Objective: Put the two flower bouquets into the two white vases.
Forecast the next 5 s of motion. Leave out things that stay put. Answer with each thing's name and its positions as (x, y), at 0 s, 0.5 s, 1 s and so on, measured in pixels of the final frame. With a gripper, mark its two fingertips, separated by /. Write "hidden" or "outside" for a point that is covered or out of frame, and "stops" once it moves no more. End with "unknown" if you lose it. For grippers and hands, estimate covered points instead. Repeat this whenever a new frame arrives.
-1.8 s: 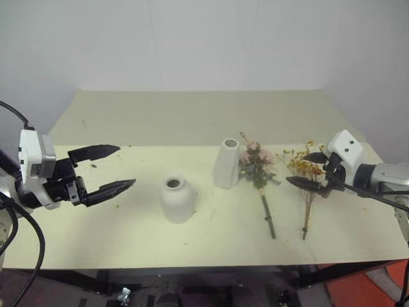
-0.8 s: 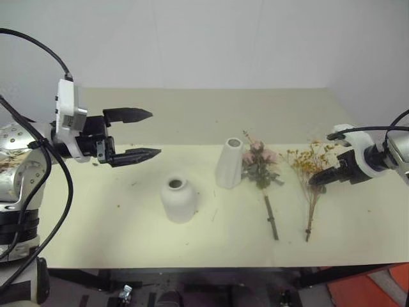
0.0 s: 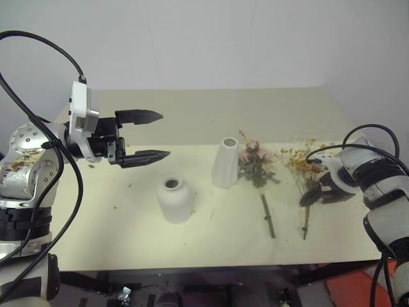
yellow flower bouquet: (306, 182) (301, 182) (309, 122) (295, 56) (263, 50) (242, 74) (231, 90) (229, 106) (235, 117) stops
left gripper: (164, 116)/(171, 152) (164, 117)/(171, 153) (157, 117)/(165, 154) (148, 120)/(157, 156) (146, 121)/(156, 157) (146, 122)/(156, 157) (142, 122)/(153, 155) (143, 119)/(154, 151) (139, 118)/(150, 149) (110, 143)/(114, 179) (104, 158)/(108, 197)
right gripper: (302, 198)/(300, 205) (301, 195)/(300, 199) (302, 143)/(301, 146) (275, 83)/(273, 85) (244, 83)/(241, 85) (231, 108)/(229, 110) (226, 120)/(222, 122) (226, 122)/(216, 132) (257, 133)/(242, 152) (275, 186)/(272, 191) (254, 191)/(251, 195)

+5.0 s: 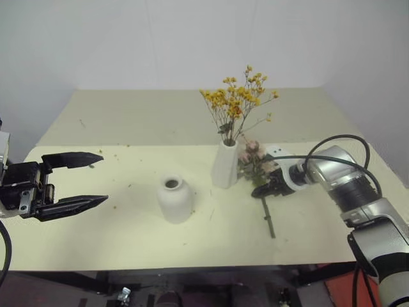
pink rose bouquet: (259, 180) (267, 178) (296, 117) (326, 57) (275, 51) (213, 55) (169, 63) (158, 73) (153, 85) (157, 98) (159, 108)
left gripper: (104, 158)/(108, 197) (104, 155)/(110, 194) (103, 153)/(110, 192) (102, 151)/(110, 189) (104, 150)/(112, 187) (105, 152)/(114, 188) (105, 153)/(113, 190) (106, 153)/(114, 190) (106, 153)/(114, 190) (105, 153)/(114, 189) (103, 150)/(112, 186)
right gripper: (254, 191)/(251, 195) (267, 184)/(265, 187) (289, 130)/(286, 133) (311, 76)/(308, 78) (260, 81)/(257, 83) (202, 86)/(199, 88) (164, 93)/(160, 95) (158, 112)/(154, 114) (157, 127)/(149, 132) (165, 134)/(149, 147) (176, 138)/(159, 158)

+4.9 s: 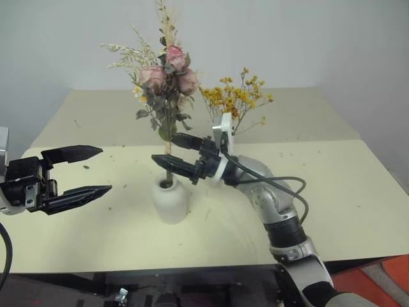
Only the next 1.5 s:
pink rose bouquet: (160, 106) (152, 116) (144, 125) (137, 133)
right gripper: (170, 137)/(151, 157) (202, 143)/(188, 164) (234, 148)/(224, 170) (268, 153)/(260, 175)

